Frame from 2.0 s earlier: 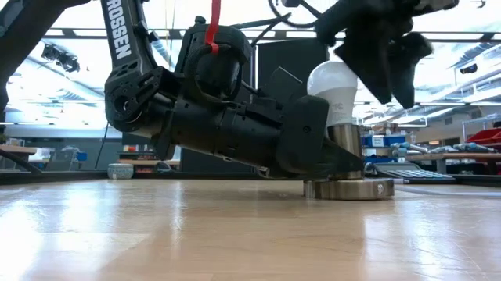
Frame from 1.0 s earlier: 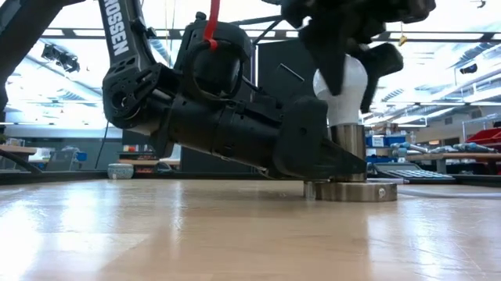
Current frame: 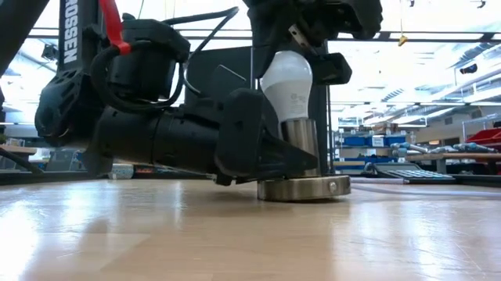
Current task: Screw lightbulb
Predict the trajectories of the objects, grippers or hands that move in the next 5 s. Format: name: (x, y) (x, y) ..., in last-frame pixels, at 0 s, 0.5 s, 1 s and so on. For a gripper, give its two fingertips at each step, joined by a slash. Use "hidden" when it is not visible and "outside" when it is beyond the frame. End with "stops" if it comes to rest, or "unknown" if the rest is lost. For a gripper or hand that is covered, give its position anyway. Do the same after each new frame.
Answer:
robot's right gripper: (288, 105)/(258, 76) (293, 106)/(258, 80) (281, 109)/(244, 90) (338, 118)/(303, 114) (325, 109)/(324, 115) (311, 103)/(309, 112) (322, 94)/(323, 112) (366, 95)/(364, 113) (301, 80)/(309, 91) (354, 107)/(356, 101) (306, 97)/(314, 99)

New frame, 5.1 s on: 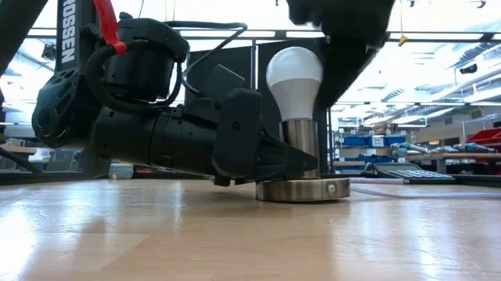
white light bulb: (295, 84) (293, 85) (312, 108) (338, 136) (363, 165) (364, 170) (360, 170) stops
brushed metal lamp socket base: (301, 168) (301, 167) (305, 168) (311, 168) (317, 169) (328, 169) (341, 169) stops
robot's left gripper: (300, 182)/(313, 179) (299, 182)/(312, 180) (300, 182)/(312, 180) (301, 174)/(316, 170) (319, 169)/(343, 163) (361, 161)/(393, 160) (364, 118)/(395, 110) (349, 104)/(377, 94) (359, 86)/(389, 78) (366, 77)/(399, 64) (368, 73)/(403, 57)
robot's right gripper: (318, 108)/(324, 105) (310, 93)/(314, 97) (335, 110)/(340, 97) (365, 122)/(367, 108) (441, 123)/(444, 114) (433, 119)/(443, 117) (414, 102)/(424, 103) (382, 112)/(398, 111) (340, 113)/(357, 116) (343, 146)/(361, 146) (342, 176)/(362, 174)

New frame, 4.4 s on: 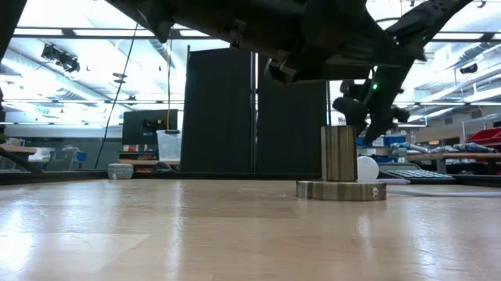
white light bulb: (360, 170) (360, 170) (360, 170) (337, 150) (299, 119) (271, 105) (263, 98) (259, 92) (259, 88) (242, 97) (200, 140)
robot's left gripper: (367, 74)/(400, 61) (368, 73)/(402, 58) (369, 73)/(404, 58) (341, 45)/(372, 32) (270, 43)/(287, 34) (190, 98)/(201, 107) (211, 83)/(215, 110) (241, 93)/(244, 118) (243, 91)/(246, 107) (234, 96)/(238, 111) (169, 168)/(164, 181)
robot's right gripper: (346, 142)/(363, 142) (342, 172)/(362, 170) (344, 180)/(359, 178) (336, 170)/(349, 170) (281, 124)/(289, 134) (255, 103)/(259, 122) (242, 85)/(243, 115) (236, 76)/(237, 108) (235, 76)/(237, 107) (241, 51)/(241, 87) (269, 39)/(269, 73)

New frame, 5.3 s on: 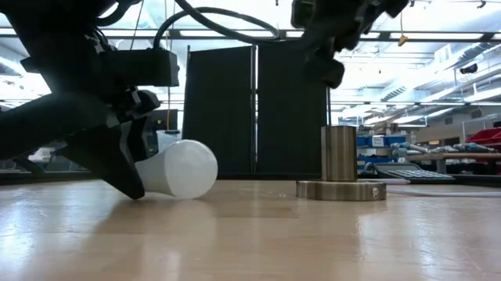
white light bulb: (171, 170) (169, 171) (164, 170) (158, 171) (140, 172) (149, 171) (162, 171) (160, 171) (149, 171) (148, 171) (156, 171)
robot's left gripper: (154, 188)/(146, 200) (158, 176)/(146, 193) (155, 152)/(139, 166) (169, 44)/(155, 36) outside (125, 16)/outside (119, 49)/(89, 29) (93, 68)/(15, 23) (63, 0)/outside (108, 26)/outside (108, 15)/outside
robot's right gripper: (293, 50)/(291, 82) (316, 9)/(312, 42) outside/(328, 24) outside outside outside outside outside outside outside outside

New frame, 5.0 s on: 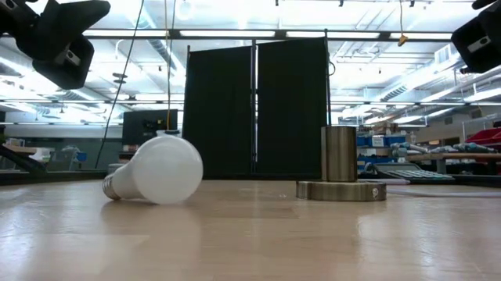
robot's left gripper: (108, 15)/outside outside (19, 14)/outside (10, 73)/outside (12, 34)/outside (12, 35)/outside (12, 35)/outside (12, 35)/outside (12, 34)/outside (13, 29)/outside (13, 28)/outside
robot's right gripper: outside outside outside outside outside outside outside outside outside outside/(447, 12) (469, 20)/(420, 48)

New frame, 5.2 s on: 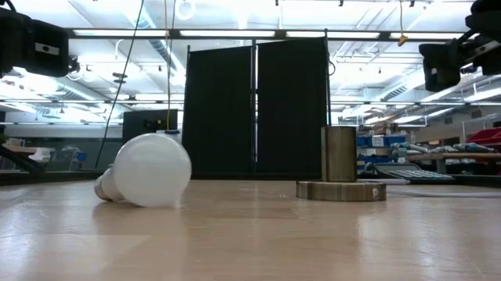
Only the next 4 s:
robot's left gripper: (13, 28)/outside (13, 28)/outside (13, 33)/outside (13, 18)/outside (15, 24)/outside (17, 10)/outside (26, 36)/outside outside outside

